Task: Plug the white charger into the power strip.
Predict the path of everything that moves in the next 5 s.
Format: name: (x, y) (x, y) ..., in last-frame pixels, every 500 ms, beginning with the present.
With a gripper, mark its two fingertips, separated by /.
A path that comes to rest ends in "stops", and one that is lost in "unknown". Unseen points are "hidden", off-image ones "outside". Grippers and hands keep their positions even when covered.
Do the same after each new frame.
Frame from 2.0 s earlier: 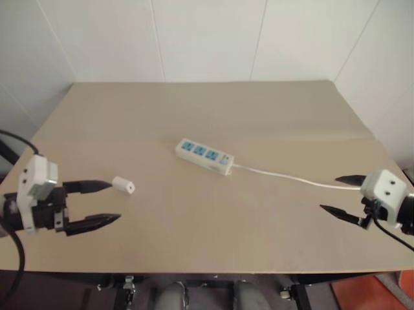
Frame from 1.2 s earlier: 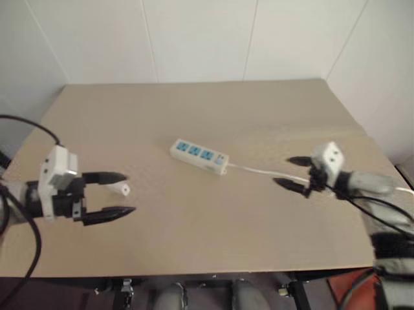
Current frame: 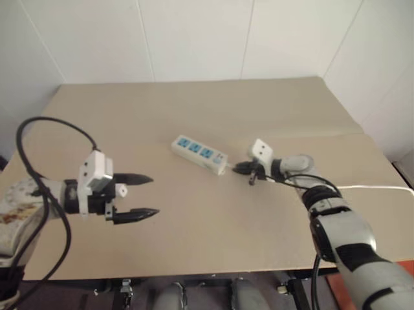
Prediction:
white power strip with blue sockets: (199, 154) (214, 178) (216, 179) (216, 179) (214, 178) (204, 193) (191, 211) (181, 216) (179, 216) stops
left gripper: (154, 180)/(160, 211) (155, 180)/(160, 210) (153, 176)/(157, 206) (152, 178)/(157, 207) (151, 179)/(155, 209) (147, 161)/(152, 191) (143, 139)/(149, 170) (134, 153)/(133, 178) (125, 167)/(120, 187) (117, 181)/(107, 195) (117, 183)/(108, 196)
right gripper: (232, 167)/(232, 170) (250, 191)/(248, 196) (261, 180)/(246, 200) (243, 175)/(227, 191) (238, 179)/(223, 195) (228, 187)/(217, 207) (216, 197)/(212, 223) (206, 200)/(203, 227) (203, 200)/(201, 227) stops

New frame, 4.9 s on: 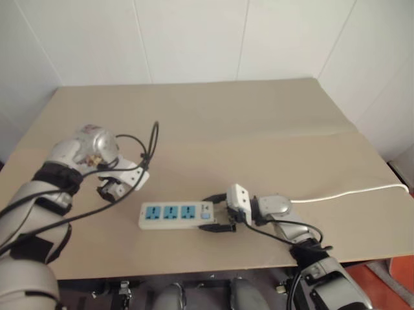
white charger: (111, 189) (112, 189) (128, 183) (166, 185) (179, 195) (184, 202) (189, 203) (189, 205) (188, 209) (185, 213) (186, 215)
left gripper: (118, 183)/(107, 196) (116, 185)/(109, 192) (132, 178)/(126, 185) (174, 171)/(173, 180) (188, 181)/(187, 190) (193, 189)/(192, 198) (197, 189)/(196, 199) (198, 193)/(197, 203) (197, 197)/(196, 207) (193, 202)/(193, 213) (194, 205)/(193, 217)

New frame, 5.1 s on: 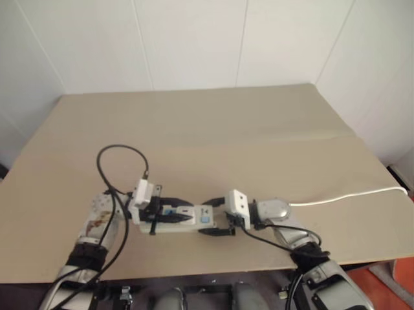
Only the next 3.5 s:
left gripper: (194, 205)/(193, 218) (193, 207)/(193, 220) (179, 201)/(179, 225) (166, 207)/(167, 237) (134, 206)/(136, 233) (91, 207)/(96, 234) (95, 206)/(102, 232) (100, 192)/(107, 218)
right gripper: (201, 204)/(197, 231) (201, 205)/(197, 232) (202, 206)/(199, 232) (200, 207)/(198, 234) (218, 202)/(217, 231) (250, 196)/(252, 227) (271, 199)/(273, 232) (272, 198)/(272, 230)

